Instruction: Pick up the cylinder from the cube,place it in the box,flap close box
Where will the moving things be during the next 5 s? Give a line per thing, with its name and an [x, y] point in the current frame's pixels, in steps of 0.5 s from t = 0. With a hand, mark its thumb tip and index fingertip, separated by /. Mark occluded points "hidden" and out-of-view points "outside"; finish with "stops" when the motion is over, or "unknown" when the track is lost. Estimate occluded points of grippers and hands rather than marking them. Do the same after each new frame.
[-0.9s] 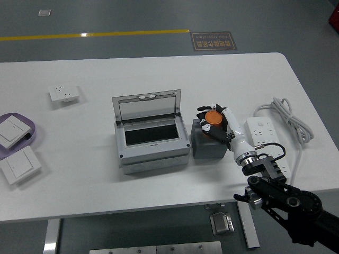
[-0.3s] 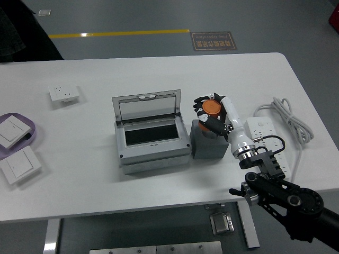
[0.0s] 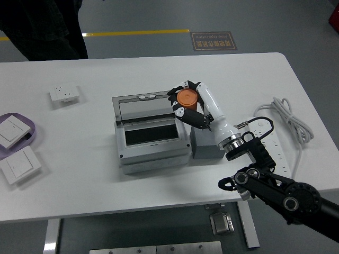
orange cylinder: [187, 105] [146, 116] [156, 121] [161, 126] [157, 132] [154, 138] stops
transparent hinged lid of the grey box: [147, 106] [147, 106] [147, 106] [148, 108] [148, 108] [149, 108] [149, 109] [149, 110] [149, 116] [151, 133] [151, 133]
white and black robot hand: [175, 110]/[168, 94] [137, 130]/[130, 101] [147, 135]/[139, 107] [151, 138]/[144, 110] [144, 138]/[142, 115] [136, 132]/[138, 114] [127, 110]/[131, 97] [127, 100]/[131, 87] [135, 115]/[138, 103] [139, 123]/[142, 110] [190, 94]/[191, 82]
human hand on the left: outside outside [128, 87]/[103, 114] [127, 94]/[112, 121] [127, 95]/[115, 124] [128, 95]/[115, 124] [129, 95]/[115, 124] [128, 95]/[115, 124] [128, 98]/[113, 125] [114, 89]/[95, 111] [70, 33]/[58, 51]
human hand on the right: outside [171, 48]/[175, 50] [167, 81]/[183, 95] [165, 93]/[184, 111] [167, 94]/[185, 113] [167, 93]/[186, 114] [168, 92]/[186, 115] [168, 92]/[185, 118] [169, 94]/[188, 116] [159, 92]/[176, 106] [103, 52]/[104, 57]

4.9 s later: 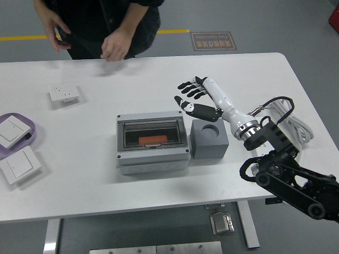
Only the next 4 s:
white and black robot hand: [175, 97]/[178, 87] [248, 78]/[245, 60] [261, 80]/[259, 64] [280, 78]/[279, 55] [291, 72]/[290, 49] [297, 69]/[299, 46] [297, 69]/[302, 42] stops

